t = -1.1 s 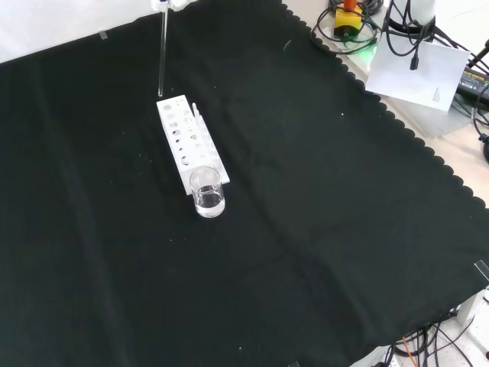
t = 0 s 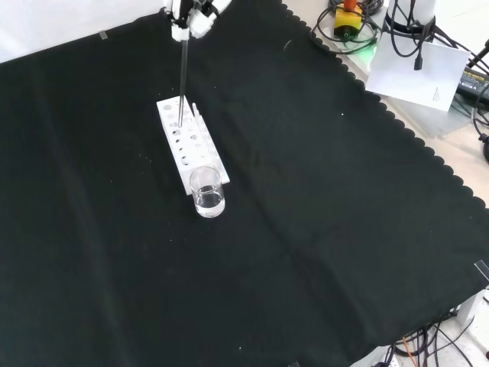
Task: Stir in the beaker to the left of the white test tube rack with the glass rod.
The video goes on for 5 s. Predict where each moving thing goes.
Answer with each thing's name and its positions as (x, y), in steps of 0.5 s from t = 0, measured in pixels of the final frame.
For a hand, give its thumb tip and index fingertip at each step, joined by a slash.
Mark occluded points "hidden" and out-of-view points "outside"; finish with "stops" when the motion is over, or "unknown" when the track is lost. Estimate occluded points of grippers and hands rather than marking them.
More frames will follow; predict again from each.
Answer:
glass stirring rod: (183, 80) (199, 108) (209, 130) (208, 144) (207, 159) (206, 167) (204, 174) (198, 168) (196, 160) (208, 162) (213, 168)
white robot hand: (193, 31)/(182, 36) (210, 58)/(199, 64) (219, 80)/(208, 88) (216, 96)/(205, 104) (212, 112)/(202, 121) (210, 126)/(200, 134) (208, 138)/(198, 147) (199, 130)/(189, 138) (195, 117)/(184, 125) (213, 117)/(203, 125) (219, 128)/(209, 137)

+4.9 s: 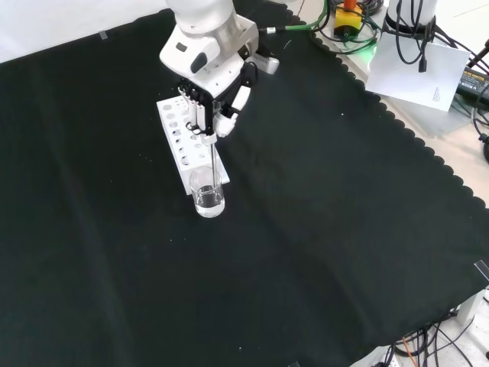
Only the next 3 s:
glass stirring rod: (214, 170) (210, 163) (206, 156) (204, 160) (202, 169) (193, 160) (202, 158)
white robot hand: (220, 130)/(210, 139) (215, 120)/(205, 128) (209, 110)/(199, 117) (208, 116)/(198, 124) (207, 131)/(197, 139) (194, 117)/(183, 125) (208, 115)/(197, 122)

